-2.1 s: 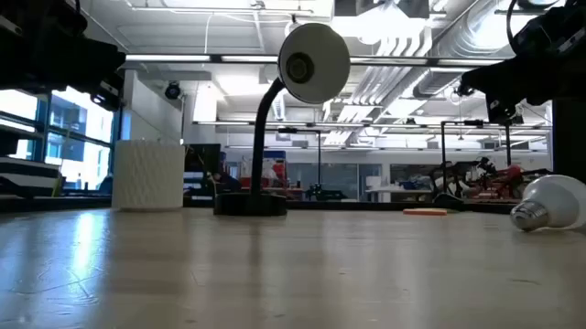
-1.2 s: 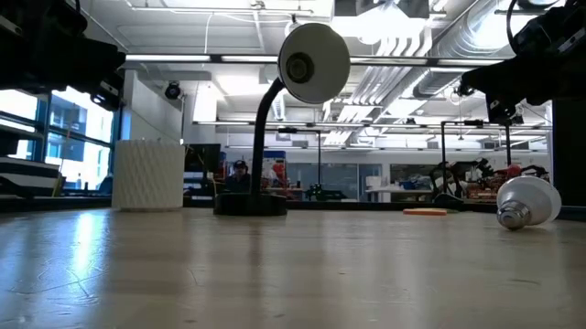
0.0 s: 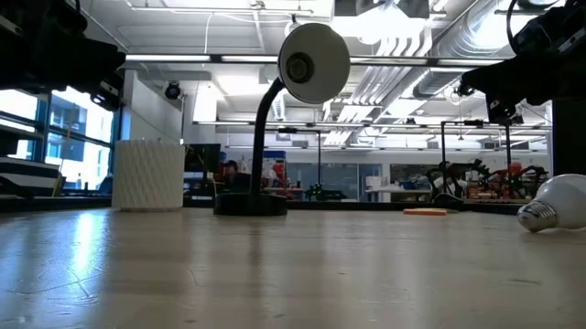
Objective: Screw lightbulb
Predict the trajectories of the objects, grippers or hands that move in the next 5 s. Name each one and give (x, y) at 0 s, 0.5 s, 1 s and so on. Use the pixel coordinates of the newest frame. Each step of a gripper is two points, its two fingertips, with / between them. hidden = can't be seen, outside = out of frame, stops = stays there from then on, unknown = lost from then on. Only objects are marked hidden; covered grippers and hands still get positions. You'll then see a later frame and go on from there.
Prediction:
white light bulb: (561, 202) (533, 202) (529, 202) (543, 202) (560, 202) (549, 202) (531, 202) (545, 202) (545, 202) (540, 202) (535, 202)
robot's left gripper: (125, 59)/(118, 53) (125, 55)/(119, 49) (125, 54)/(119, 48) (146, 70)/(143, 64) (152, 77)/(150, 72) (155, 78)/(153, 73) stops
robot's right gripper: (462, 79)/(462, 79) (462, 79)/(462, 79) (457, 73)/(457, 73) outside (549, 52)/(516, 88) (564, 84)/(506, 126) (530, 63)/(483, 94) (564, 152)/(507, 163) outside/(546, 193) outside/(548, 206) outside/(540, 223)

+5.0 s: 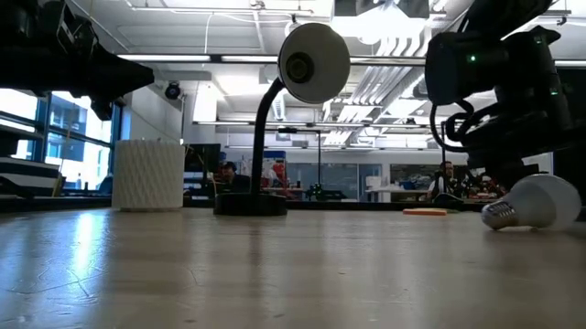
white light bulb: (535, 202) (530, 202) (527, 202) (532, 201) (542, 202) (504, 160) (401, 93) (374, 69) (373, 37) (373, 12) (370, 10)
robot's left gripper: (155, 79)/(154, 75) (155, 80)/(154, 76) (155, 78)/(154, 74) (154, 67)/(153, 62) (157, 51)/(155, 46) (168, 65)/(168, 61) (220, 59)/(220, 58) outside outside (341, 6)/outside outside
robot's right gripper: outside/(540, 223) (518, 225)/(487, 224) (519, 219)/(490, 226) (553, 233)/(509, 233) (576, 230)/(524, 230) (528, 186)/(493, 191) (377, 82)/(373, 95) (364, 73)/(358, 96) (371, 26)/(355, 55) outside/(354, 32) outside/(352, 31)

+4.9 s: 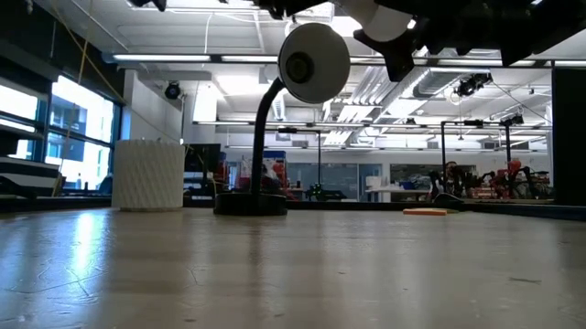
white light bulb: (370, 10) (368, 10) (348, 7) (328, 3) (309, 0) (302, 0) (295, 0) (299, 9) (297, 1) (298, 7) (297, 7)
robot's left gripper: outside outside outside (344, 0)/outside outside outside outside (270, 0)/outside outside (270, 2)/outside (270, 3)/outside
robot's right gripper: (370, 0)/(353, 32) (369, 1)/(352, 32) (370, 2)/(352, 34) (368, 20)/(351, 50) (365, 33)/(356, 58) outside outside outside (369, 55)/(364, 66) (359, 4)/(345, 25) (326, 11)/(338, 7)

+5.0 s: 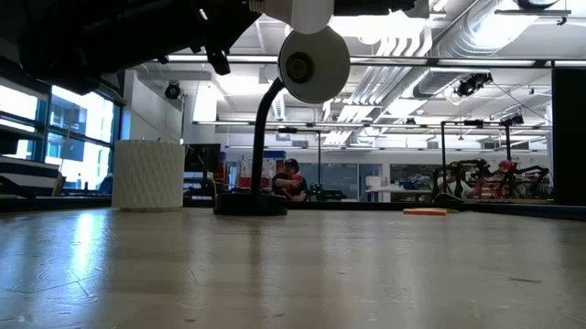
white light bulb: (297, 7) (297, 7) (297, 7) (302, 17) (315, 43) (328, 68) (329, 67) (328, 68) (333, 84) (339, 102) (393, 183)
robot's left gripper: (270, 3)/outside (270, 3)/outside (270, 3)/outside (270, 2)/outside (290, 49)/(290, 36) (305, 52)/(306, 40) (305, 51)/(306, 39) (305, 51)/(306, 38) (304, 62)/(306, 51) (301, 89)/(303, 74) (296, 108)/(299, 95)
robot's right gripper: (326, 11)/(338, 7) (353, 1)/(362, 5) (382, 78)/(382, 88) (357, 33)/(353, 43) (342, 9)/(334, 28) (326, 54)/(325, 61) (324, 55)/(323, 68) (316, 57)/(316, 70) (310, 76)/(313, 86) (326, 102)/(327, 110) (385, 189)/(385, 189)

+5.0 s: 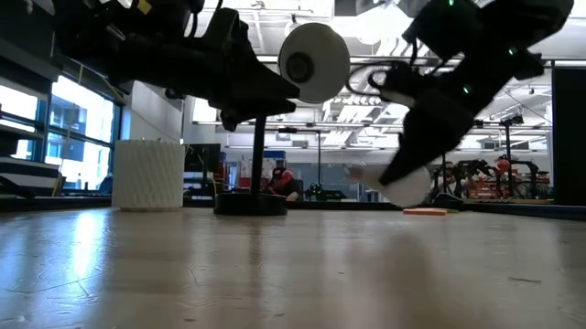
white light bulb: (392, 182) (412, 199) (425, 202) stops
robot's left gripper: (296, 108)/(299, 96) (296, 108)/(299, 95) (296, 105)/(299, 92) (271, 59)/(275, 45) (247, 85)/(247, 85) (259, 108)/(260, 107) (264, 124)/(265, 123) (256, 107)/(261, 106) (250, 71)/(251, 65) (266, 111)/(270, 109) (271, 129)/(272, 128)
robot's right gripper: (381, 184)/(381, 186) (402, 206)/(402, 206) (404, 205)/(402, 205) (385, 118)/(386, 131) (351, 72)/(359, 88) (337, 73)/(349, 83) (331, 67)/(332, 67) stops

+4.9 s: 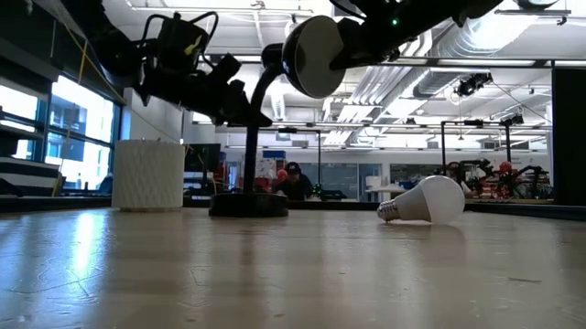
black gooseneck desk lamp: (278, 115) (284, 108) (280, 107) (280, 107) (285, 108) (288, 107) (289, 106) (282, 103) (279, 102) (282, 109) (282, 110)
robot's left gripper: (270, 127)/(271, 127) (281, 137)/(283, 136) (282, 141)/(284, 140) (280, 149)/(284, 147) (264, 138)/(271, 134) (270, 112)/(274, 111) (273, 94)/(276, 93) (287, 109)/(287, 109) (290, 121)/(290, 121) (266, 92)/(269, 91) (248, 69)/(252, 67)
robot's right gripper: (329, 67)/(330, 67) (331, 40)/(331, 40) (304, 31)/(304, 31) (309, 36)/(309, 34) (321, 31)/(321, 29) (325, 34)/(325, 33) (324, 34)/(325, 33) (309, 33)/(309, 32) (309, 40)/(310, 39) (325, 56)/(326, 56) (325, 53)/(326, 52)

